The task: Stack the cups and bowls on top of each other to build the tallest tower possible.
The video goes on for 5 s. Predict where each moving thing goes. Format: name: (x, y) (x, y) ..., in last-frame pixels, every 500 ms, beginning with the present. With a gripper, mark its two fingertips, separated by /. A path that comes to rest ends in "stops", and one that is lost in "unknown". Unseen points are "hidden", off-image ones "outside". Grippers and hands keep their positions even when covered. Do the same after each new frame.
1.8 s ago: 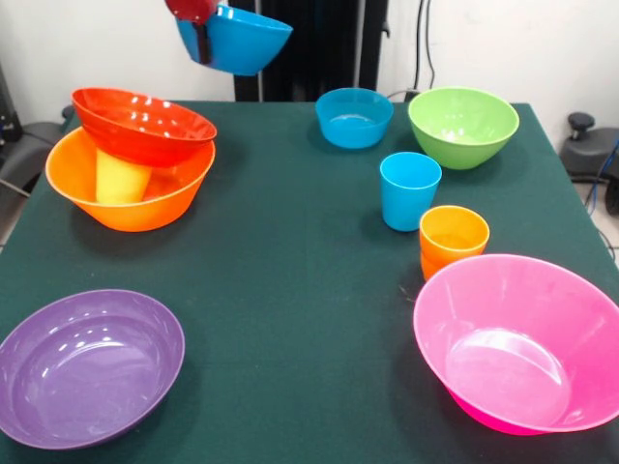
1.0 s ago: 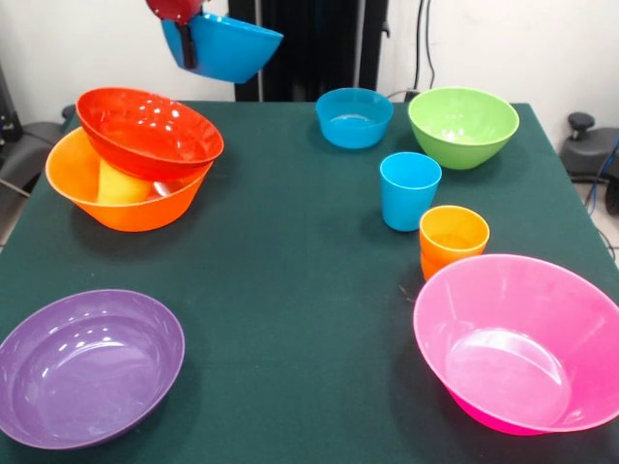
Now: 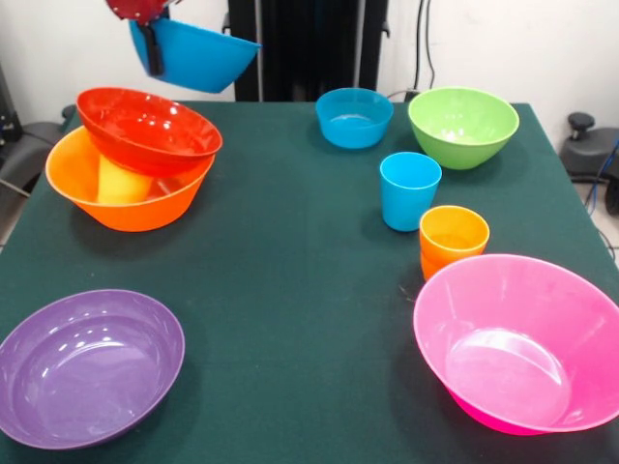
opaque blue bowl: (193, 56) (181, 67) (173, 70) (171, 75) (173, 83) (185, 91) (184, 92) (174, 95) (167, 109) (156, 118) (147, 115)
shallow red bowl: (148, 131) (146, 129) (146, 129) (147, 130) (146, 129) (148, 131) (149, 132) (147, 129) (148, 132) (144, 133) (133, 132)
gripper: (165, 69)/(165, 69) (151, 81)/(151, 81) (144, 82)/(144, 82) (136, 89)/(136, 89) (143, 98)/(143, 98) (157, 107)/(157, 107) (155, 109)/(155, 109) (141, 109)/(141, 109) (136, 129)/(136, 129) (120, 143)/(120, 143) (113, 141)/(113, 141)

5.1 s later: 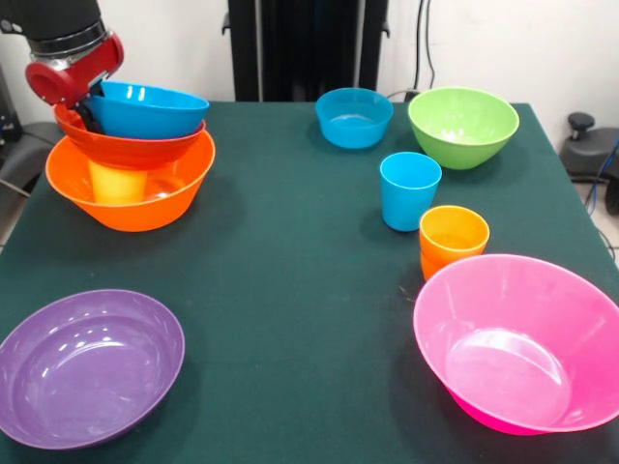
opaque blue bowl: (145, 114) (145, 114) (136, 114) (119, 115) (114, 114) (114, 115) (90, 118) (76, 117) (73, 116) (77, 115) (80, 113)
shallow red bowl: (131, 131) (132, 132) (128, 134) (117, 135) (112, 134) (111, 134) (100, 135) (91, 132) (90, 131) (93, 130) (95, 129)
gripper: (113, 141)/(113, 141) (114, 141)/(114, 141) (106, 141)/(106, 141) (90, 140)/(90, 140) (82, 140)/(82, 140) (83, 140)/(83, 140) (99, 132)/(80, 150) (99, 125)/(77, 144) (90, 118)/(66, 137) (78, 108)/(53, 126) (79, 100)/(54, 118)

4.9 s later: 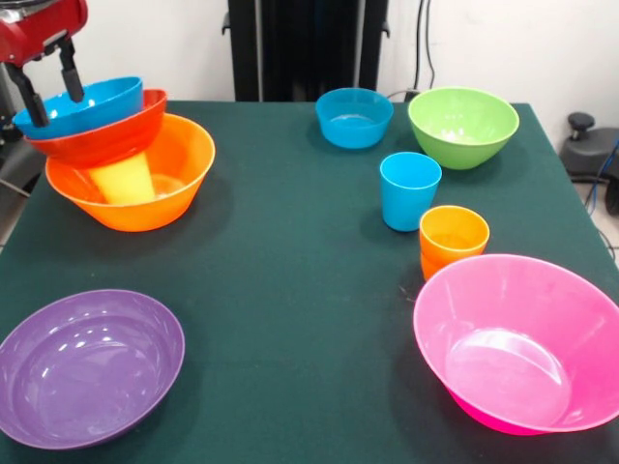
gripper: (80, 102)/(55, 120) (75, 92)/(48, 110) (77, 86)/(50, 104) (75, 71)/(49, 88) (87, 51)/(64, 67) (115, 50)/(96, 68) (118, 58)/(99, 75) (132, 69)/(115, 88) (139, 84)/(123, 103) (143, 90)/(127, 109) (145, 93)/(130, 112)

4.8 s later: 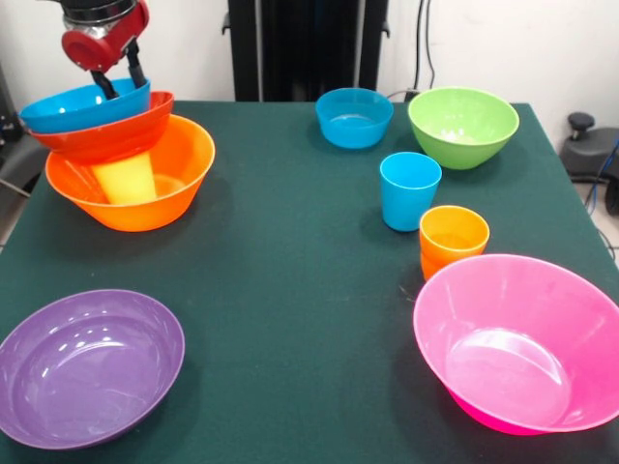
opaque blue bowl: (87, 112) (85, 112) (81, 113) (75, 118) (70, 124) stops
shallow red bowl: (102, 128) (100, 128) (97, 128) (92, 131) stops
gripper: (145, 92)/(130, 111) (144, 93)/(129, 112) (140, 91)/(124, 110) (137, 84)/(121, 103) (144, 86)/(129, 105) (147, 89)/(132, 108) (150, 90)/(134, 108) (150, 87)/(134, 105) (132, 73)/(112, 91) (96, 75)/(73, 92) (108, 91)/(85, 109)

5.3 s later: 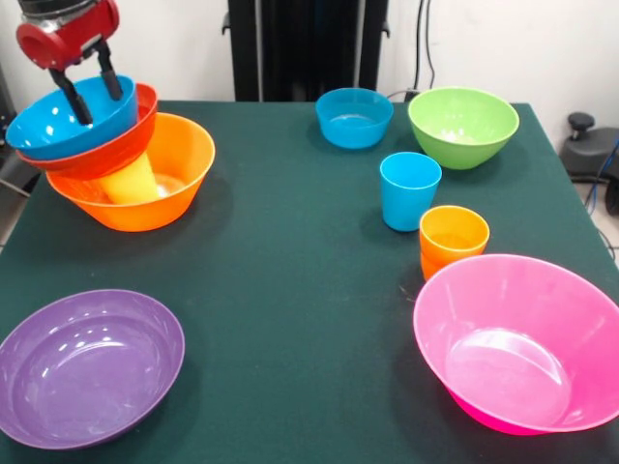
opaque blue bowl: (73, 118) (72, 120) (71, 121) (72, 120) (71, 120) (74, 121) (76, 123) (82, 122) (91, 118) (97, 120) (99, 120)
shallow red bowl: (88, 131) (88, 133) (87, 133) (88, 133) (88, 133) (90, 133) (93, 134) (99, 134) (107, 134) stops
gripper: (120, 99)/(98, 118) (119, 122)/(111, 129) (112, 126)/(112, 126) (107, 124)/(107, 124) (108, 109)/(108, 109) (125, 109)/(125, 109) (139, 118)/(139, 118) (141, 122)/(141, 122) (153, 113)/(153, 113) (163, 104)/(163, 104) (164, 104)/(164, 104)

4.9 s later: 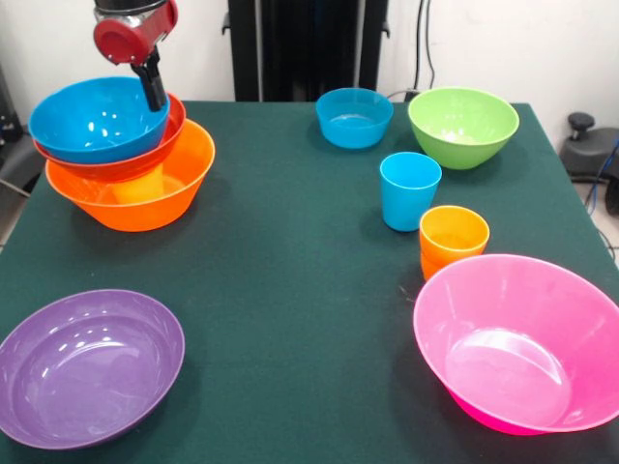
gripper: (164, 104)/(164, 104) (163, 103)/(163, 103) (150, 96)/(150, 96) (133, 80)/(133, 80) (175, 69)/(175, 69) (325, 103)/(325, 103) (408, 115)/(407, 115) (385, 112)/(354, 121) (338, 99)/(305, 105) (346, 84)/(317, 91) (348, 88)/(326, 95)

